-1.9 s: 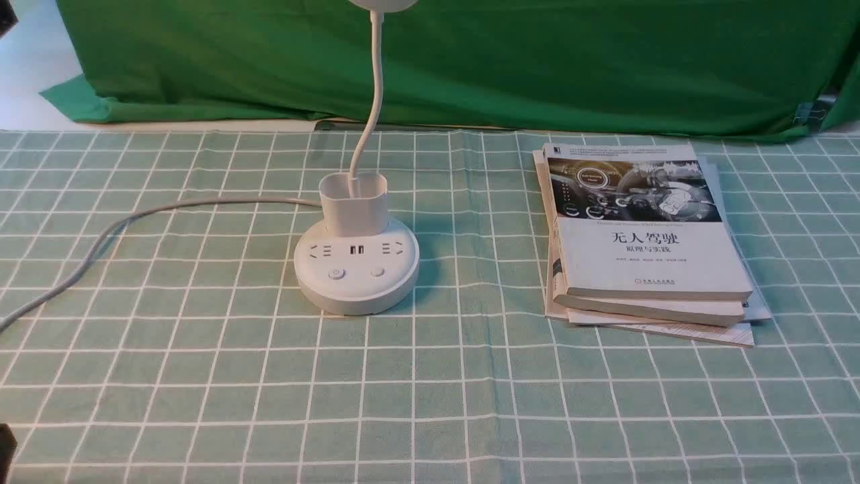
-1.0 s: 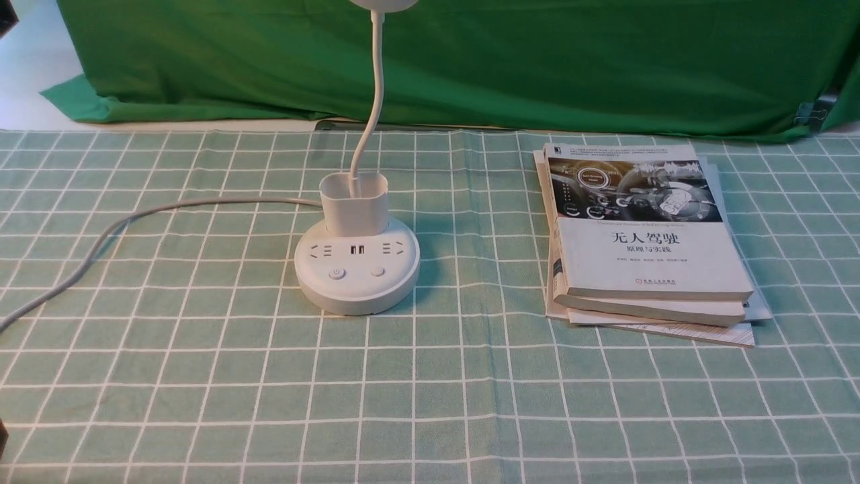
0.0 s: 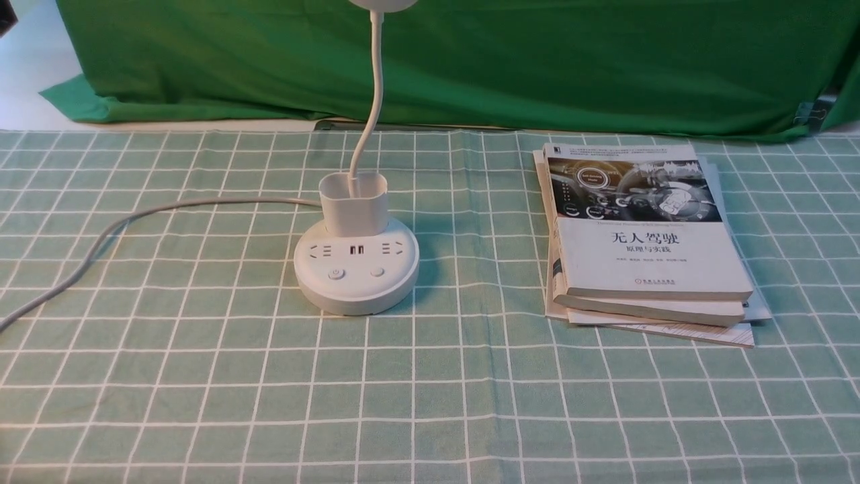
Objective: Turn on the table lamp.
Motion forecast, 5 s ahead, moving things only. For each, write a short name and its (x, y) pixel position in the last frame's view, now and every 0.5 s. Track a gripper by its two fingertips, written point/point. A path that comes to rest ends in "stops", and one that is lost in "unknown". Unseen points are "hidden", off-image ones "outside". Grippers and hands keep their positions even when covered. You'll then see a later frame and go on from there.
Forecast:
robot's left gripper: outside (61, 210)/(63, 209) (393, 262)/(395, 263) (395, 266)/(397, 266) (377, 243)/(379, 244) (382, 253)/(384, 253) (385, 254)/(386, 255) (388, 241)/(390, 241) (388, 260)/(390, 260) (390, 265)/(392, 265) (363, 192)/(366, 193)

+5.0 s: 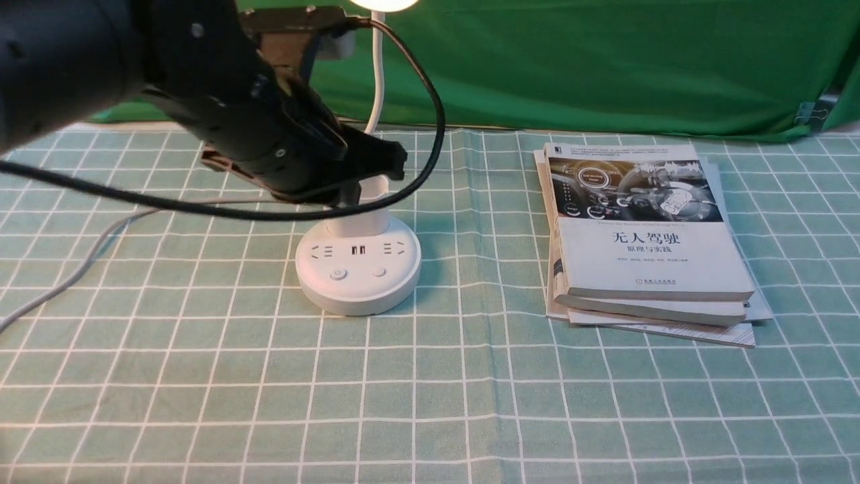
robot's left gripper: (363, 192)/(366, 193) (181, 201)/(184, 202) (170, 375)/(173, 376) (4, 297)/(8, 298) outside/(2, 378) (33, 425)/(37, 425) (27, 413)/(30, 413) stops

